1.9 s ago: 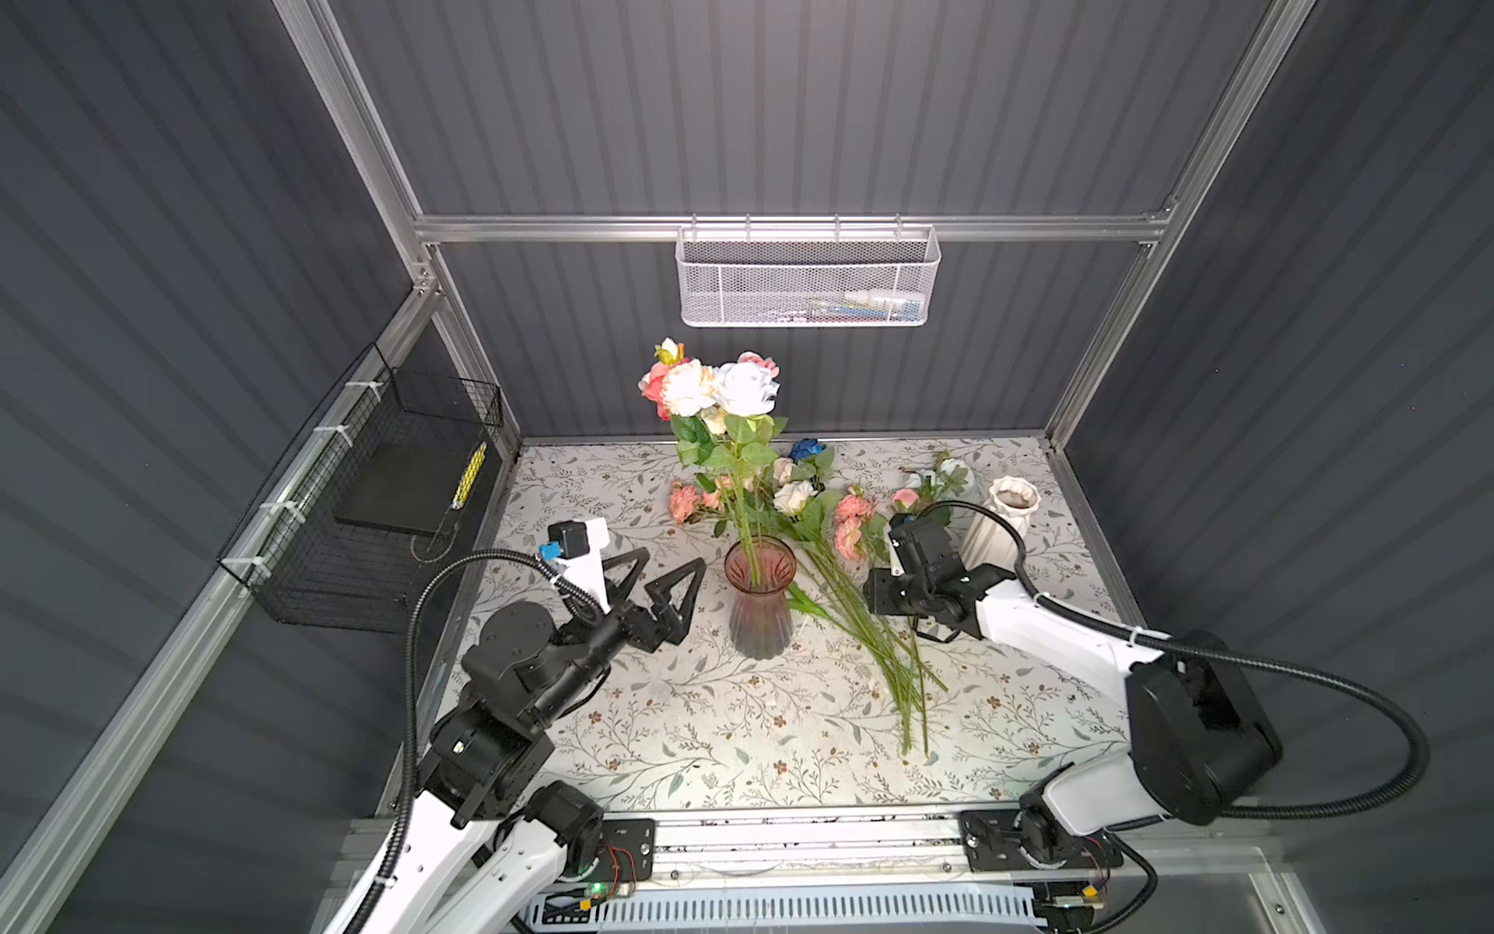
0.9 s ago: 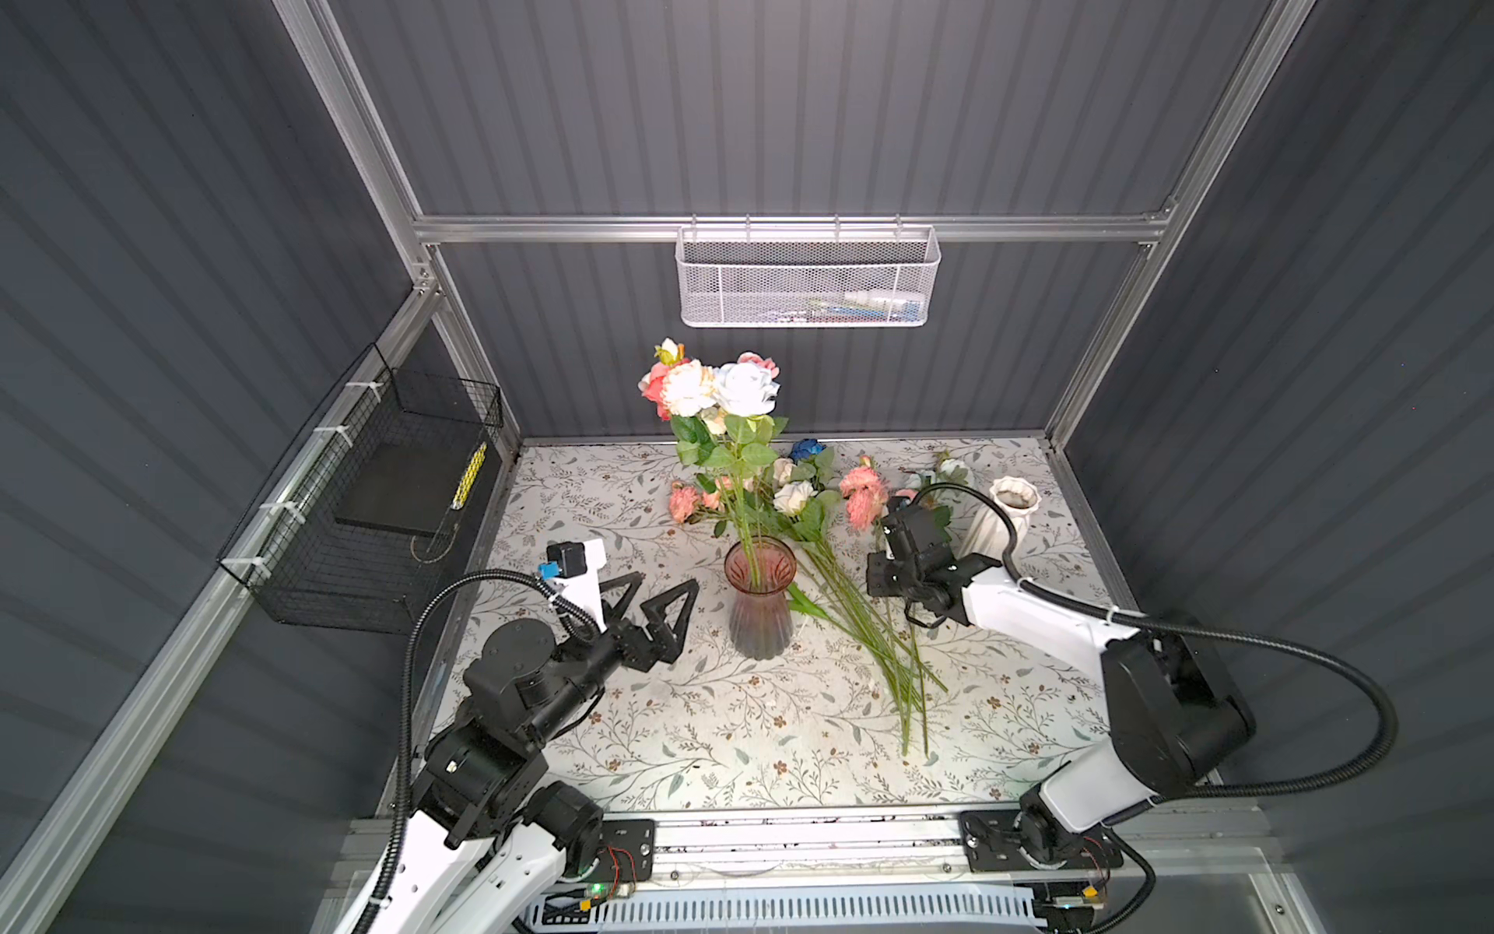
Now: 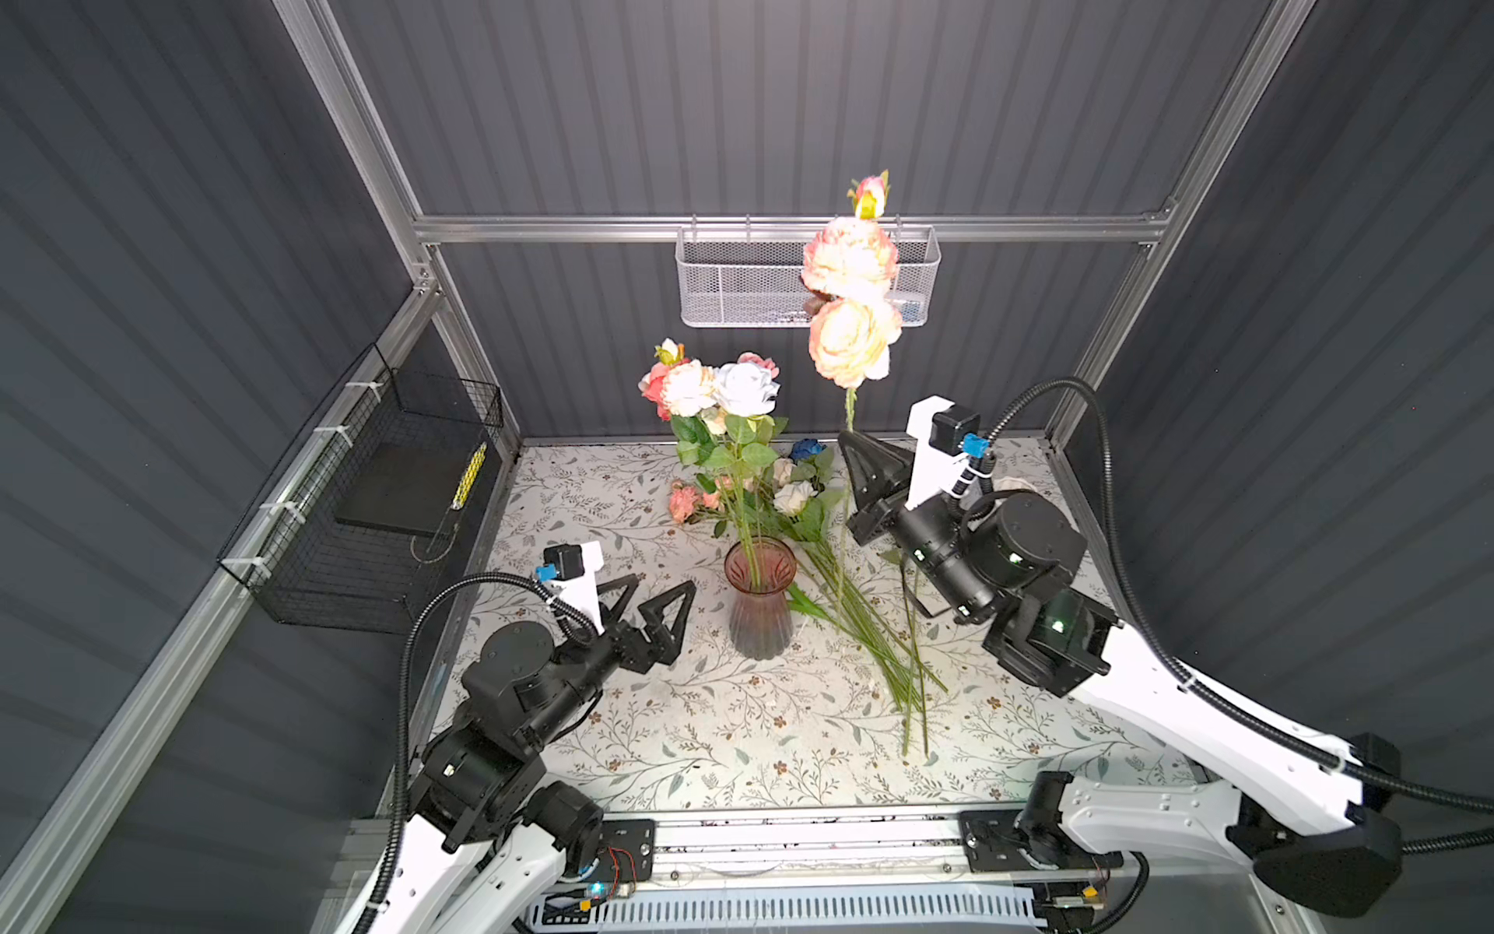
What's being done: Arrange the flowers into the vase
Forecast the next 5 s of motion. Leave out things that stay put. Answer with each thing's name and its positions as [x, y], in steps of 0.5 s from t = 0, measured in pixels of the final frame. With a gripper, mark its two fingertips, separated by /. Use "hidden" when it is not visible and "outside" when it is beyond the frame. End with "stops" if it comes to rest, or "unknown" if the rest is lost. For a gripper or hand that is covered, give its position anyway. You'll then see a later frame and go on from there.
peach peony spray: [857, 374] [777, 350] [774, 431] [777, 474] stops
pale blue flower spray: [931, 572] [931, 572] [931, 572] [931, 572] [931, 572] [931, 572] [931, 572] [931, 572] [927, 569] [912, 521] [901, 441]
robot's right gripper: [841, 434]/[844, 433] [771, 403]/[775, 402] [764, 455]/[780, 450] [780, 494]/[826, 476] [849, 568]/[885, 556] [893, 599]/[917, 603] [903, 632]/[918, 636] [907, 642]/[917, 645] [910, 643]/[913, 643] [913, 601]/[916, 601] [907, 579]/[909, 578]

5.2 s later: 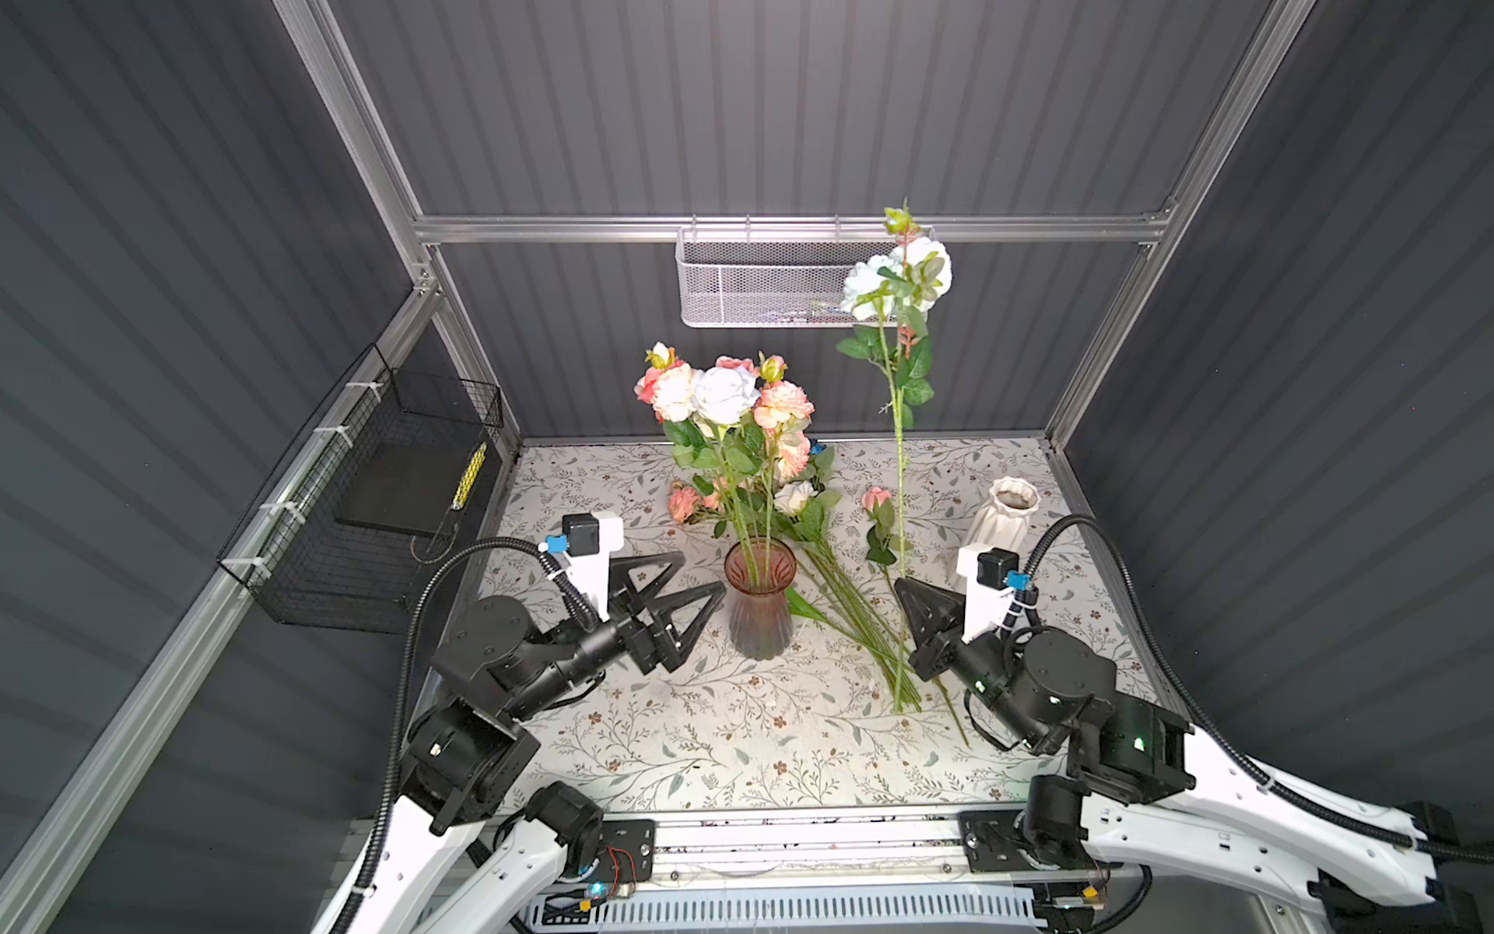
pale blue flower spray: [899, 409] [747, 350] [696, 392] [711, 374] [736, 362] [761, 350] [780, 409] stops
robot's left gripper: [685, 557]/[723, 587] [740, 507]/[754, 555] [758, 512]/[758, 515] [736, 467]/[738, 471] [759, 407]/[762, 411] [778, 446]/[781, 448] [733, 419]/[785, 453] [670, 451]/[723, 488] [621, 565]/[676, 570] [621, 590]/[676, 588] [622, 594]/[677, 591]
robot's right gripper: [898, 580]/[901, 579] [820, 622]/[822, 619] [796, 637]/[798, 634] [845, 623]/[871, 594] [884, 610]/[910, 586] [886, 613]/[916, 588] [881, 615]/[927, 579] [884, 604]/[933, 577] [855, 604]/[896, 597] [867, 588]/[896, 589] [875, 580]/[895, 580]

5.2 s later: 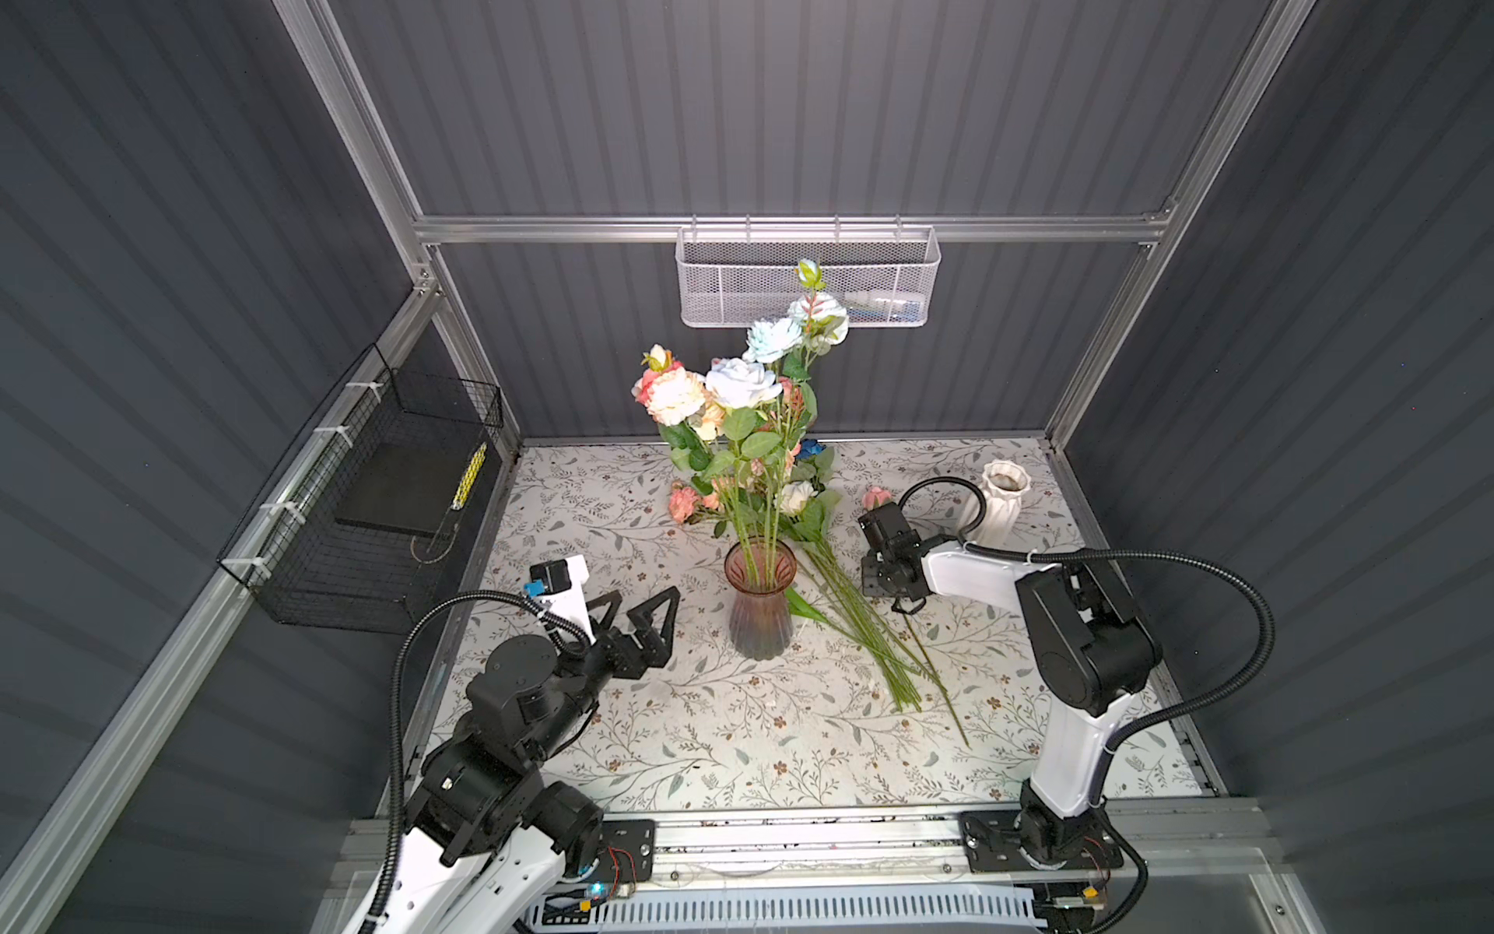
pink rose: [901, 591] [903, 538] [906, 486] [875, 372] [750, 378] [708, 441] [696, 482] [687, 508] stops
robot's right gripper: [877, 580]/[892, 579] [878, 580]/[881, 580] [892, 495]/[895, 495] [859, 427]/[862, 426] [727, 432]/[730, 429] [704, 481]/[706, 479] [733, 555]/[768, 524] [821, 574]/[851, 561] [842, 608]/[862, 603] [820, 619]/[847, 606] [827, 641]/[841, 632]

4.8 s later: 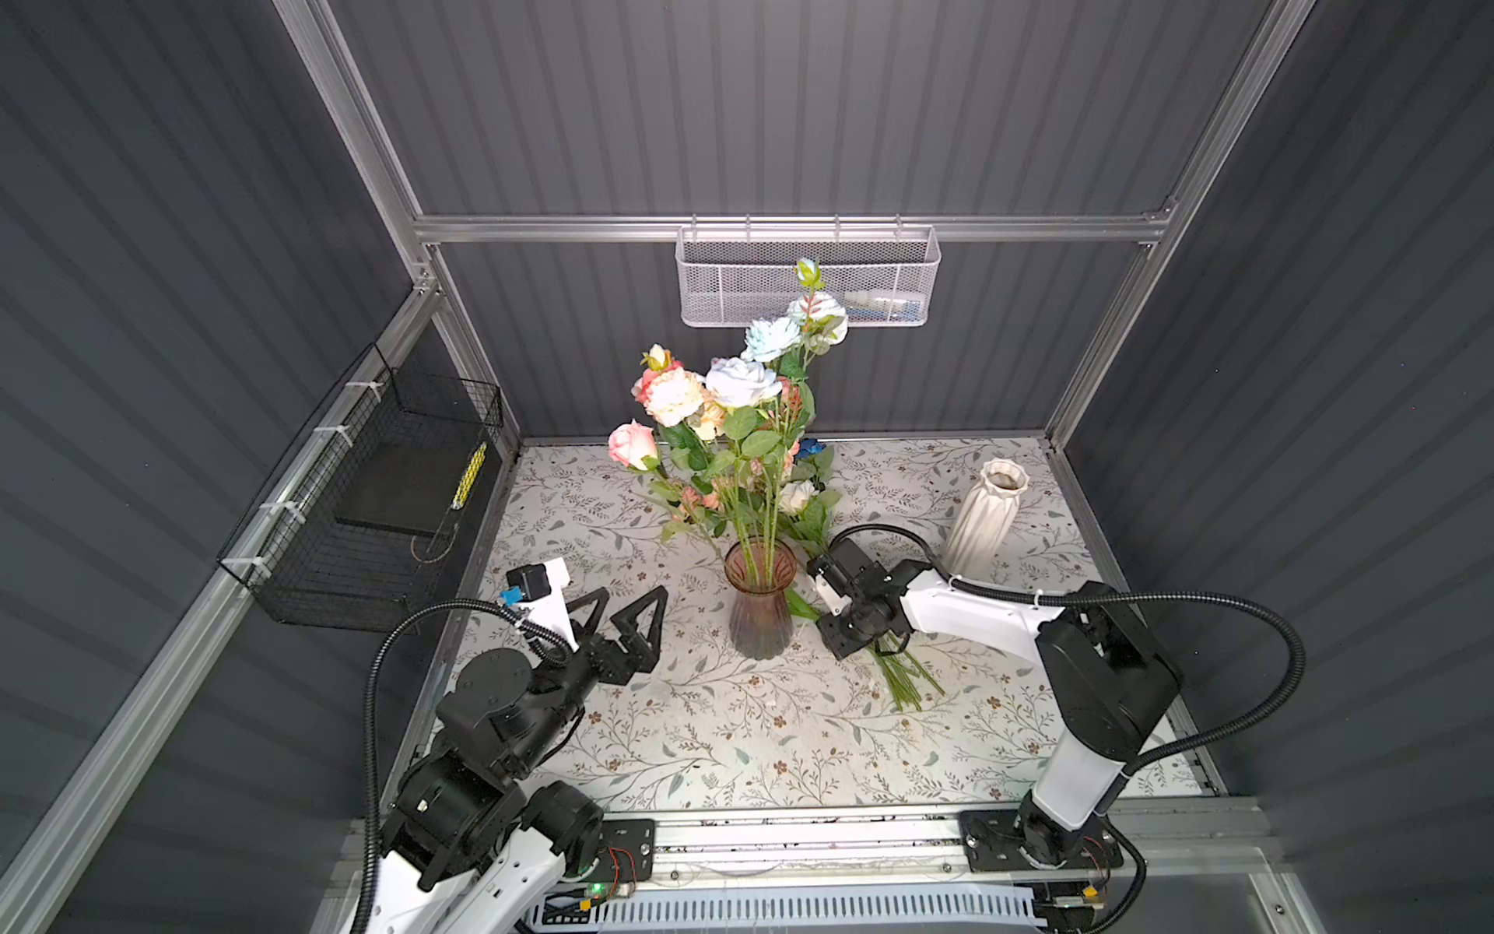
pink tulip: [822, 614] [819, 614] [852, 591] [880, 518] [798, 474] [736, 453] [752, 521] [761, 549] stops
robot's right gripper: [825, 644]/[847, 630] [830, 639]/[834, 637] [860, 616]/[862, 615] [886, 575]/[888, 575] [781, 502]/[783, 500] [737, 489]/[740, 488] [733, 527]/[765, 506] [795, 552]/[836, 526] [846, 595]/[866, 591] [844, 585]/[862, 583] [844, 595]/[851, 594]

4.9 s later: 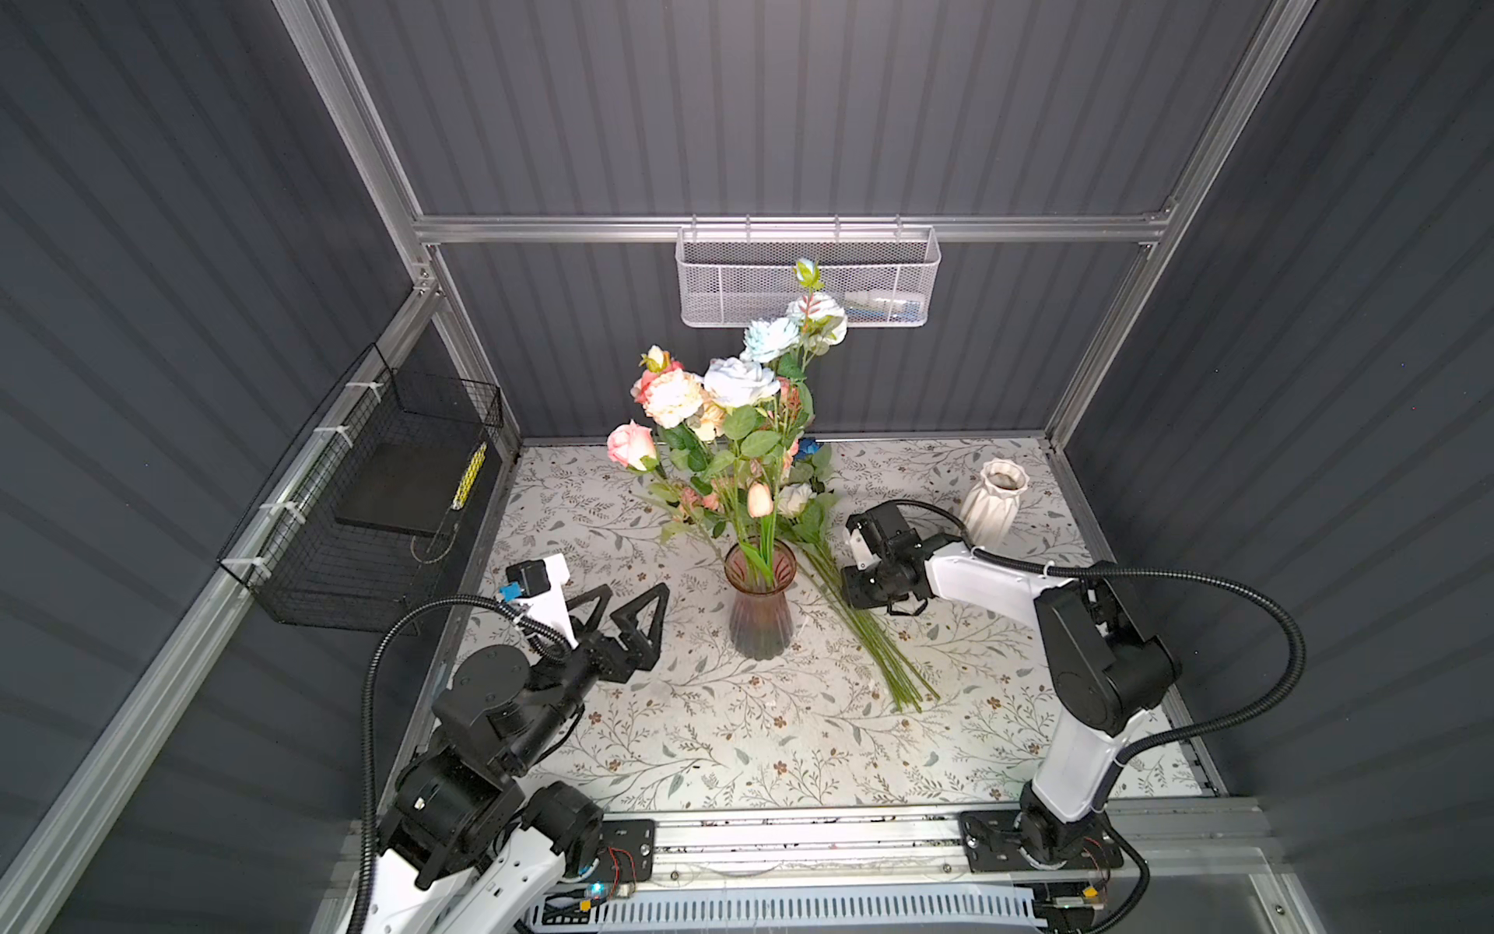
cream rose: [829, 565] [843, 567] [843, 572] [843, 572] [848, 552] [881, 502] [891, 388] [783, 325] [753, 399] [788, 486] [813, 486]
robot's right gripper: [843, 596]/[854, 594] [852, 587]/[859, 587] [848, 598]/[865, 597] [840, 590]/[853, 588] [845, 584]/[847, 584] [870, 566]/[872, 566] [877, 513]/[880, 512] [751, 439]/[754, 437] [744, 492]/[747, 490] [762, 558]/[798, 533] [812, 598]/[848, 579]

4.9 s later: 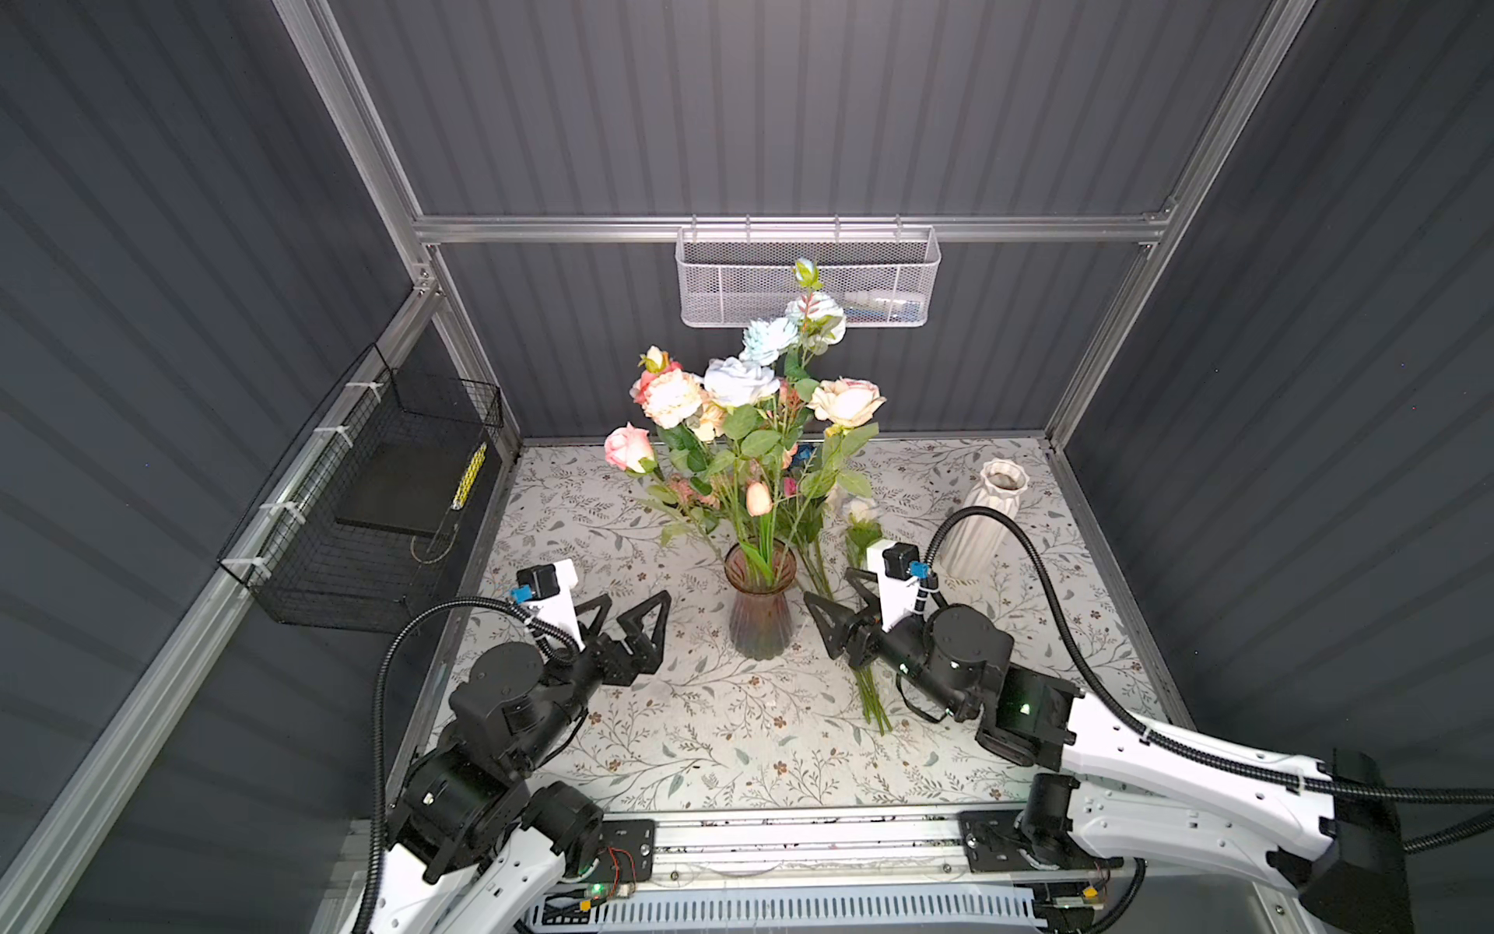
peach peony spray: [777, 474] [777, 474] [777, 474] [777, 474] [739, 474] [688, 479] [647, 486] stops
pale blue flower spray: [782, 420] [782, 420] [782, 420] [782, 420] [736, 417] [674, 419] [622, 426] stops
pink rose: [686, 507] [686, 509] [686, 511] [679, 518] [657, 526] [632, 531] [617, 532] [629, 532] [632, 532] [634, 530] [627, 517]
pink tulip: [761, 549] [761, 549] [761, 549] [761, 549] [738, 546] [710, 542] [688, 540] [691, 544] [692, 544] [693, 544] [684, 537]
cream rose: [812, 486] [815, 486] [818, 486] [817, 483] [787, 474] [740, 462] [694, 455] stops
pink glass vase: [761, 598] [761, 598] [761, 598] [761, 598] [743, 595] [721, 590] [704, 585] stops
robot's left gripper: [612, 597]/[668, 596] [674, 609]/[709, 600] [702, 583]/[724, 571] [715, 576]/[733, 565] [719, 572]/[728, 566] [678, 562]/[685, 557] [651, 543]/[658, 537] [651, 547]/[660, 539] [656, 561]/[673, 549] [672, 559]/[680, 553] [666, 549]/[671, 545]
robot's right gripper: [806, 595]/[844, 571] [815, 577]/[841, 574] [788, 577]/[805, 575] [778, 574]/[793, 573] [764, 562]/[776, 562] [727, 546]/[738, 546] [699, 529]/[709, 529] [714, 536]/[723, 536] [715, 537]/[725, 537] [714, 536]/[722, 536] [709, 528]/[715, 528]

